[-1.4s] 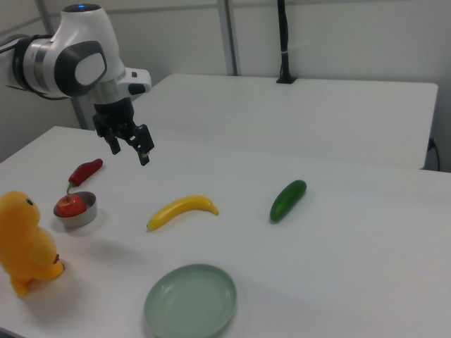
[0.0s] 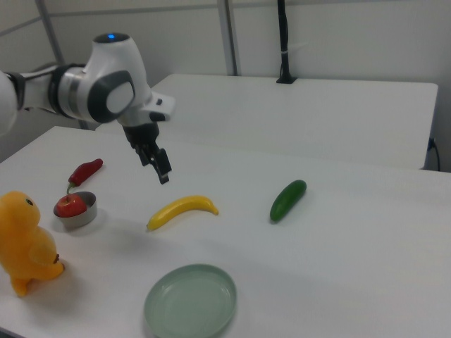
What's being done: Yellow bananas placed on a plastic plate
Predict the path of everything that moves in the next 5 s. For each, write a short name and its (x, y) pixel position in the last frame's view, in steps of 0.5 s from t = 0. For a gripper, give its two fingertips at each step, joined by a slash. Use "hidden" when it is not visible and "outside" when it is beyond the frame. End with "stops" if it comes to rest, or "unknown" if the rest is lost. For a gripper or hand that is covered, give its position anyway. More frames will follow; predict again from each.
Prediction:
yellow banana: (181, 208) (181, 208) (181, 208) (181, 208) (185, 203) (190, 197) (194, 192) (187, 207) (179, 226) (178, 246) (182, 264)
gripper: (163, 182)/(146, 166) (179, 204)/(167, 186) (182, 214)/(171, 197) (182, 217)/(170, 201) (177, 214)/(173, 210) (180, 211)/(176, 207) (192, 195)/(188, 191) (186, 202)/(180, 198) (175, 228)/(168, 225) (175, 255)/(167, 251) (177, 273)/(157, 264)

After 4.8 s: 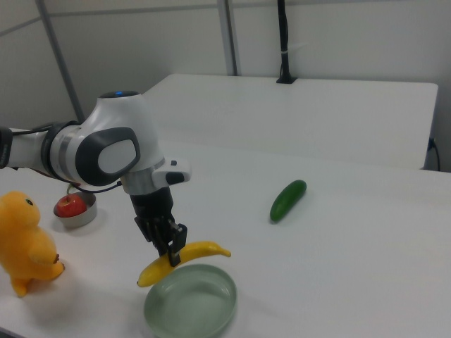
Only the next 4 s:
yellow banana: (180, 258) (183, 271) (186, 284) (188, 292) stops
gripper: (176, 263)/(167, 259) (181, 268)/(154, 257) (186, 187)/(160, 174) (150, 163)/(125, 151) (129, 171)/(102, 162) (141, 166)/(114, 156) (145, 166)/(120, 155) stops

